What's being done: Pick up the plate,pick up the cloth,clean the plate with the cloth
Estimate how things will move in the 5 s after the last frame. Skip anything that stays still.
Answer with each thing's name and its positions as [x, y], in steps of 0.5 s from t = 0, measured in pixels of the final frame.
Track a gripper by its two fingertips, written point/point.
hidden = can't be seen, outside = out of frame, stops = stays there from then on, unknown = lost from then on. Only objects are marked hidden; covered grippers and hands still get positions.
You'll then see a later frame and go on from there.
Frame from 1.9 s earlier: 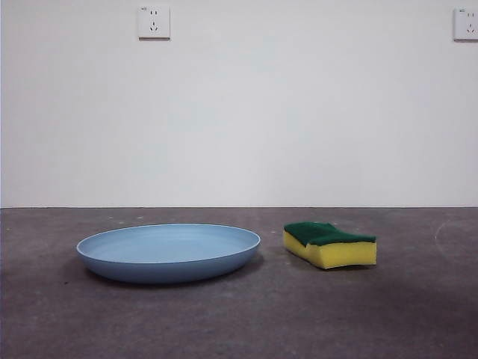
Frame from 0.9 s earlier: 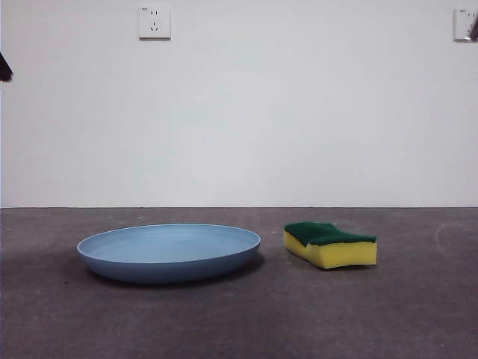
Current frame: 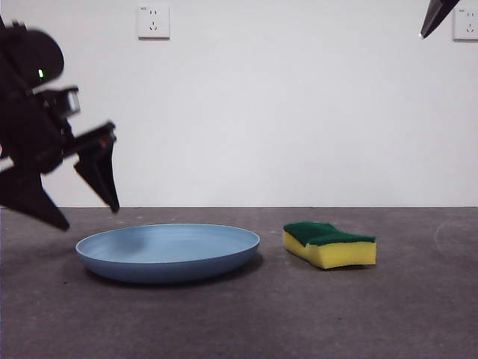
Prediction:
blue plate: [169, 253] [169, 252] [160, 194] [138, 115] [137, 125] [141, 151] [194, 137] [225, 124] [239, 112] [238, 115] [203, 165]
yellow and green sponge: [329, 245] [329, 245] [329, 245] [329, 246] [322, 218] [293, 94] [291, 92] [299, 126] [244, 95] [273, 114] [283, 46]
left gripper: [67, 228]/[116, 211] [101, 255]/[118, 252] [94, 171]/[101, 173] [72, 96]/[78, 96] [71, 103]/[77, 104] [77, 122]/[83, 124] [124, 112]/[130, 113] [150, 103]/[156, 104] [159, 99]/[165, 100] [160, 96]/[166, 97] [133, 137]/[140, 138]
right gripper: [422, 37]/[477, 60] [421, 37]/[477, 61] [358, 92]/[412, 113] [307, 206]/[348, 210] [312, 217]/[334, 215] [303, 89]/[310, 88] [296, 89]/[304, 87] [301, 127]/[310, 122] [253, 92]/[261, 89] [280, 111]/[288, 106] outside

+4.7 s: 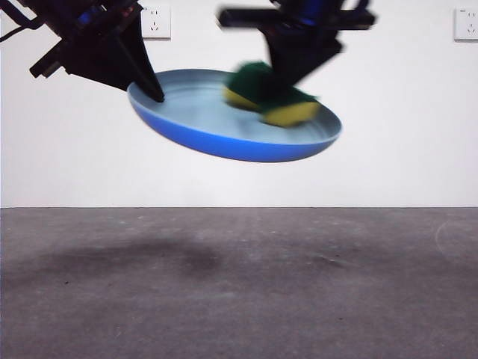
blue plate: [235, 115] [176, 208] [178, 253] stops
yellow and green sponge: [270, 95] [294, 4] hidden [344, 73] [341, 242] [352, 246] stops
left gripper: [155, 100]/[161, 101] [114, 170]/[121, 171] [111, 222]/[135, 224] [112, 95]/[148, 87] [63, 35]/[102, 21] [63, 35]/[102, 21] [81, 26]/[116, 4] outside outside outside outside
right gripper: [276, 93]/[284, 89] outside outside [348, 69]/[358, 66] [334, 238]/[351, 233] [323, 206]/[392, 207] [376, 26]/[444, 0] outside outside outside outside

